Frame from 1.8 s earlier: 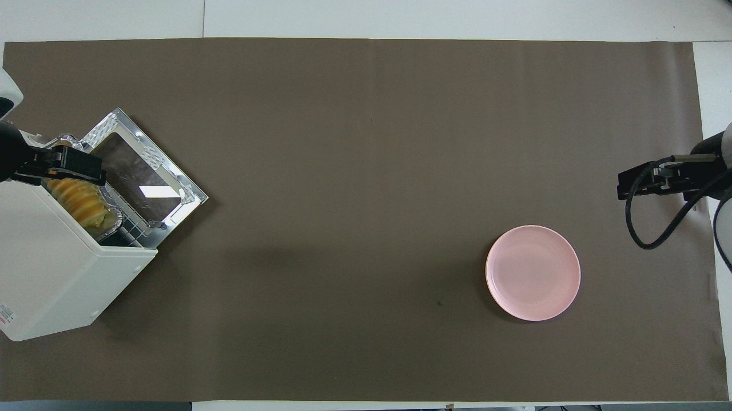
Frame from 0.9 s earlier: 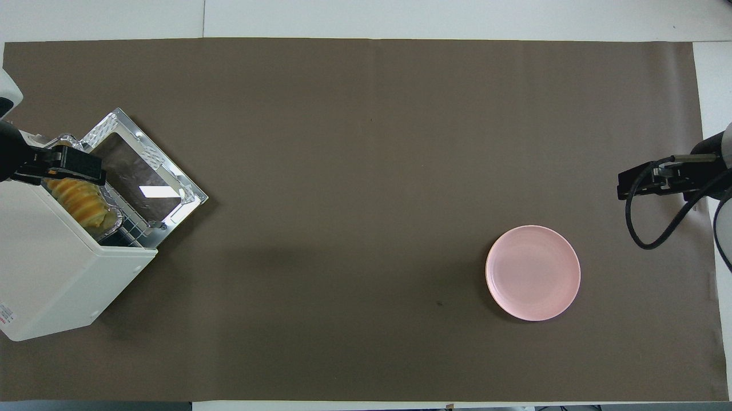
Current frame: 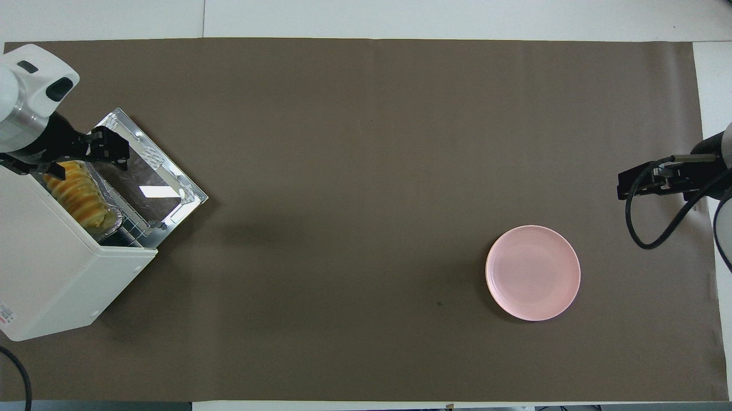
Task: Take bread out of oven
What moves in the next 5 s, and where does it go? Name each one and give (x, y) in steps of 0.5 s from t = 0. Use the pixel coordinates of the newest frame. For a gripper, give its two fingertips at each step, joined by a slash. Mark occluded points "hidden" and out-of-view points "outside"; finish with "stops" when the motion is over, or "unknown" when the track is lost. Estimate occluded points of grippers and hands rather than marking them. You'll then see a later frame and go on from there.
aluminium foil tray: (77, 191) (77, 191) (77, 191) (77, 191) (77, 191) (81, 190) (103, 176) (160, 153) (269, 147) (325, 172) (355, 185)
golden ridged bread roll: (78, 194) (78, 194) (78, 194) (78, 194) (78, 194) (81, 193) (106, 174) (166, 143) (273, 139) (331, 166) (360, 178)
robot's left gripper: (118, 164)/(60, 173) (147, 146)/(96, 159) (132, 163)/(84, 179) (129, 169)/(82, 187) (135, 170)/(91, 190) (126, 181)/(106, 190) (124, 170)/(123, 171) (210, 142)/(209, 142) (310, 151)/(310, 151) (354, 179)/(353, 178) (386, 197)/(385, 197)

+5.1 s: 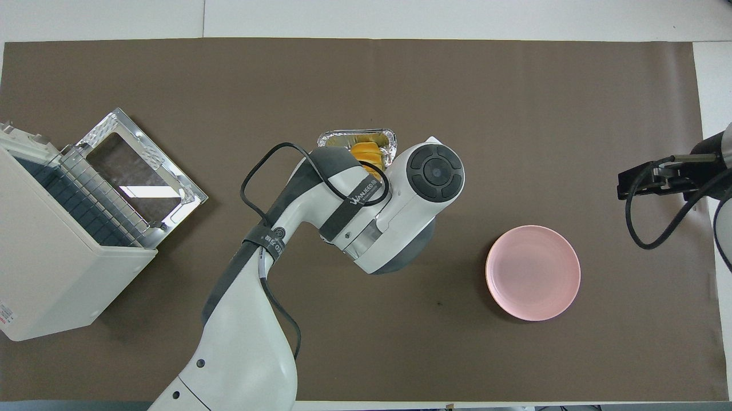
aluminium foil tray: (360, 186) (374, 206) (372, 207) (375, 215) stops
golden ridged bread roll: (366, 179) (381, 198) (379, 200) (379, 208) stops
robot's left gripper: (389, 197)/(388, 197) (401, 216)/(400, 216) (398, 221)/(397, 221) (401, 221)/(398, 221) (416, 192)/(380, 196) (325, 130)/(272, 141) (129, 132)/(62, 137) (91, 168)/(24, 176) (83, 201)/(18, 206) (85, 200)/(21, 204) (94, 202)/(32, 205)
robot's right gripper: (684, 193)/(622, 192) (676, 193)/(614, 194) (657, 186)/(598, 187) (652, 188)/(594, 189) (653, 188)/(595, 189) (611, 171)/(557, 175) (483, 184)/(436, 188) (440, 209)/(398, 209) (441, 221)/(402, 220) (438, 227)/(403, 226) (423, 231)/(409, 230)

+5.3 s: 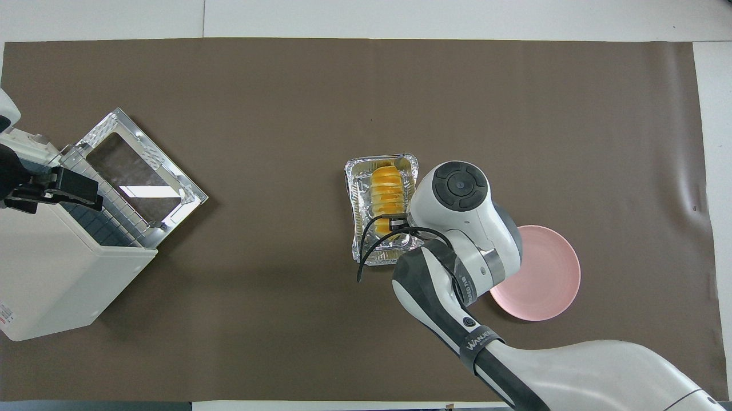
aluminium foil tray: (384, 210) (439, 161) (484, 159) (529, 158) (536, 163) stops
golden ridged bread roll: (388, 202) (441, 154) (484, 155) (526, 155) (533, 158) (534, 160) (534, 160) (533, 160) (546, 164) (562, 182) (562, 236)
robot's right gripper: (416, 231)/(415, 231) (476, 184)/(475, 184) (548, 169)/(547, 169) (558, 185)/(557, 185) (569, 188)/(556, 186) (557, 171)/(517, 167) (557, 169)/(518, 165) (541, 175)/(522, 173) (540, 177)/(537, 177) (574, 196)/(571, 196) (563, 265)/(561, 265)

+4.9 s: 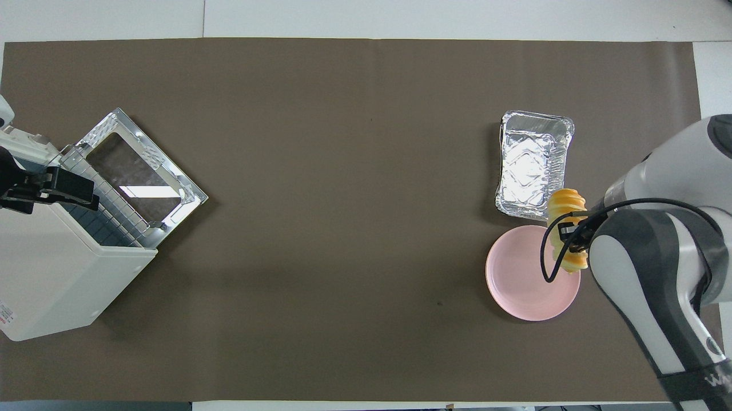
golden ridged bread roll: (568, 229) (527, 274) (526, 274) (528, 276) stops
robot's right gripper: (570, 256)/(568, 256) (533, 290)/(530, 290) (530, 291)/(528, 291) (534, 290)/(531, 290) (546, 286)/(528, 286) (594, 240)/(543, 238) (663, 206)/(598, 206) (685, 191)/(621, 188) (690, 190)/(626, 187) (699, 194)/(636, 190) (707, 195)/(643, 190)

